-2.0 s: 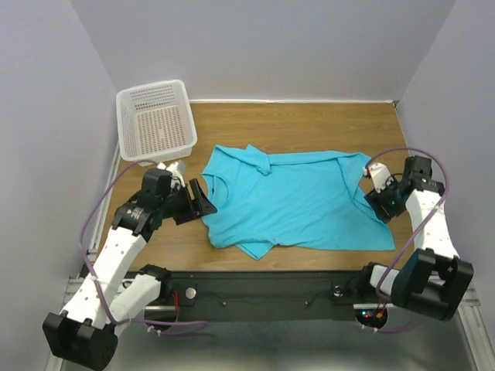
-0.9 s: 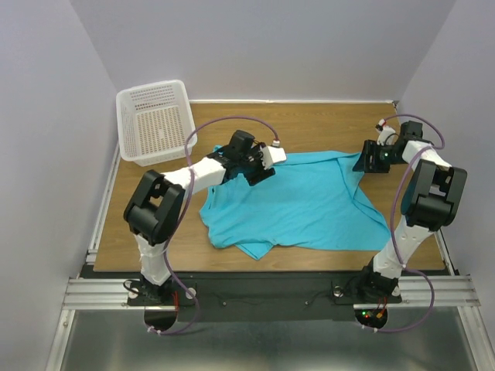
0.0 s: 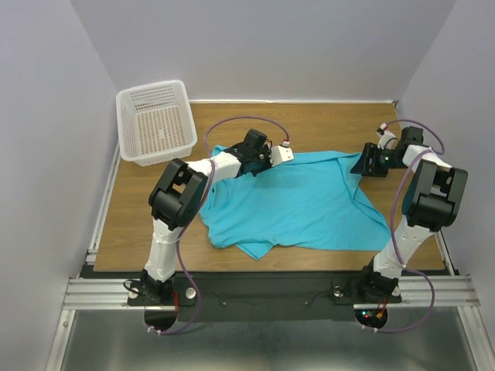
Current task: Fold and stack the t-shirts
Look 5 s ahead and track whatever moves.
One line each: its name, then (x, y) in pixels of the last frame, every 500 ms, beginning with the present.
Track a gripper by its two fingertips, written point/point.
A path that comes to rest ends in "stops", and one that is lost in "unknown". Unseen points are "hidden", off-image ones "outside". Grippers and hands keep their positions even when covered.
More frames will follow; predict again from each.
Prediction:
turquoise t-shirt: (292, 201) (292, 201) (284, 186) (284, 186) (286, 185) (292, 182) (298, 180) (298, 180) (298, 180) (302, 184) (314, 189)
robot's left gripper: (264, 164)/(265, 167) (265, 150)/(265, 150) (242, 111)/(258, 118) (226, 110)/(245, 116) (210, 149)/(229, 154) (205, 149)/(224, 153) (210, 150)/(229, 154) (224, 137)/(238, 140) (222, 142)/(237, 145) (222, 145)/(237, 148) (235, 127)/(249, 130)
robot's right gripper: (351, 172)/(361, 174) (355, 171)/(365, 174) (356, 170)/(366, 173) (352, 149)/(362, 152) (350, 145)/(354, 146) (367, 124)/(367, 124) (359, 137)/(375, 135) (340, 170)/(353, 167) (348, 212)/(356, 204) (362, 217)/(362, 217) (379, 218)/(386, 212)

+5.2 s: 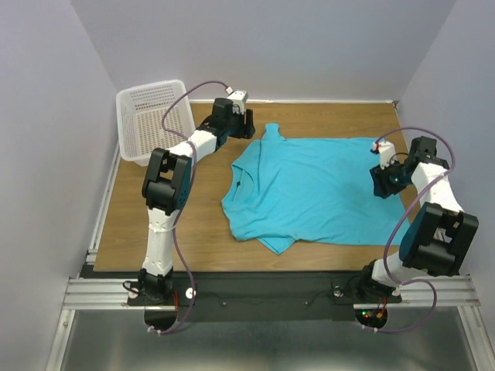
turquoise t-shirt: (318, 191) (318, 191) (318, 191) (318, 191) (318, 191) (318, 191) (318, 191) (318, 191) (316, 190) (311, 180) (302, 142)
robot's left gripper: (242, 128)/(255, 131) (248, 139)/(260, 142) (251, 139)/(261, 141) (252, 140)/(260, 143) (258, 144)/(258, 144) (255, 147)/(255, 147) (254, 148)/(254, 148) (254, 148)/(254, 148) (242, 149)/(242, 149) (231, 123)/(231, 123) (210, 101)/(210, 101)
robot's right gripper: (374, 194)/(383, 188) (358, 179)/(367, 177) (358, 179)/(367, 177) (362, 178)/(371, 178) (364, 174)/(372, 174) (374, 140)/(385, 141) (377, 136)/(388, 138) (380, 139)/(383, 139) (379, 138)/(379, 138) (385, 107)/(385, 107) (406, 91)/(406, 91)

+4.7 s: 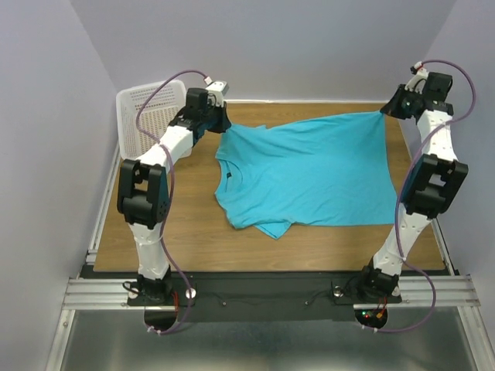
turquoise t-shirt: (309, 174) (298, 121) (303, 124) (295, 163) (288, 193) (289, 187) stops
robot's left gripper: (230, 124)/(230, 124) (181, 79)/(181, 79) (133, 73)/(133, 73) (198, 99)/(198, 99) (223, 129)/(223, 129) (223, 122)/(223, 122) (221, 122)/(221, 122) (219, 133)/(219, 133) (215, 128)/(215, 128) (214, 128)/(214, 128) (215, 124)/(215, 124)
robot's right gripper: (382, 110)/(382, 110) (445, 69)/(445, 69) outside (413, 112)/(413, 112) (370, 138)/(370, 138) (369, 125)/(369, 125) (371, 128)/(371, 128) (371, 135)/(371, 135) (374, 139)/(374, 139) stops

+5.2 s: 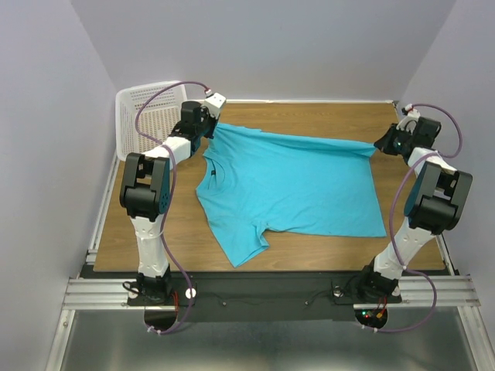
robot's left gripper: (213, 123)/(213, 123) (213, 128)/(213, 128) (213, 129)/(213, 129) (215, 134)/(215, 134) (211, 137)/(211, 137) (211, 140)/(211, 140) (211, 140)/(211, 140) (211, 141)/(211, 141) (207, 130)/(215, 137) (197, 114)/(216, 123) (189, 130)/(211, 134)
robot's right gripper: (376, 143)/(376, 143) (375, 143)/(375, 143) (375, 145)/(375, 145) (373, 152)/(373, 152) (374, 150)/(374, 150) (374, 149)/(374, 149) (374, 150)/(374, 150) (374, 150)/(374, 150) (367, 151)/(379, 153) stops

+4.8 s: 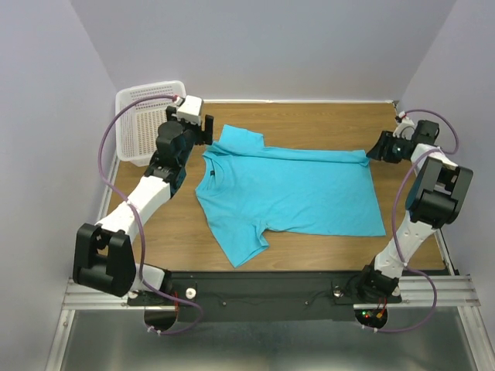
robot's left gripper: (188, 116)/(211, 121) (191, 138)/(213, 143) (195, 141)/(215, 146) (225, 112)/(237, 113) (221, 132)/(233, 132) (224, 130)/(231, 131) (231, 130)/(231, 130) (230, 128)/(230, 128) (223, 167)/(223, 167) (225, 173)/(225, 173) (221, 178)/(221, 178)
robot's right gripper: (367, 155)/(376, 156) (368, 157)/(370, 157) (371, 162)/(376, 162) (369, 161)/(386, 160) (358, 171)/(374, 171) stops

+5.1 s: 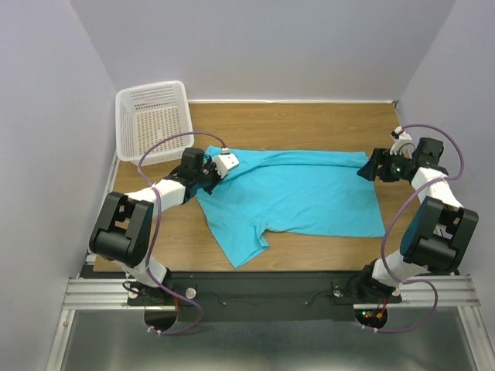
robot's left gripper: (221, 179)/(221, 179) (215, 180)/(215, 180) (214, 180)/(214, 180) (214, 180)/(214, 180) (214, 180)/(214, 180) (214, 180)/(214, 180) (210, 177)/(210, 177) (203, 157)/(213, 167) (229, 150)/(238, 157) (238, 152)/(247, 158) (244, 161)/(244, 161)
robot's right gripper: (358, 172)/(373, 172) (358, 172)/(373, 172) (357, 187)/(368, 189) (364, 175)/(375, 177) (364, 176)/(368, 177) (367, 177)/(367, 177) (369, 177)/(369, 177) (369, 177)/(369, 177) (363, 175)/(369, 176) stops

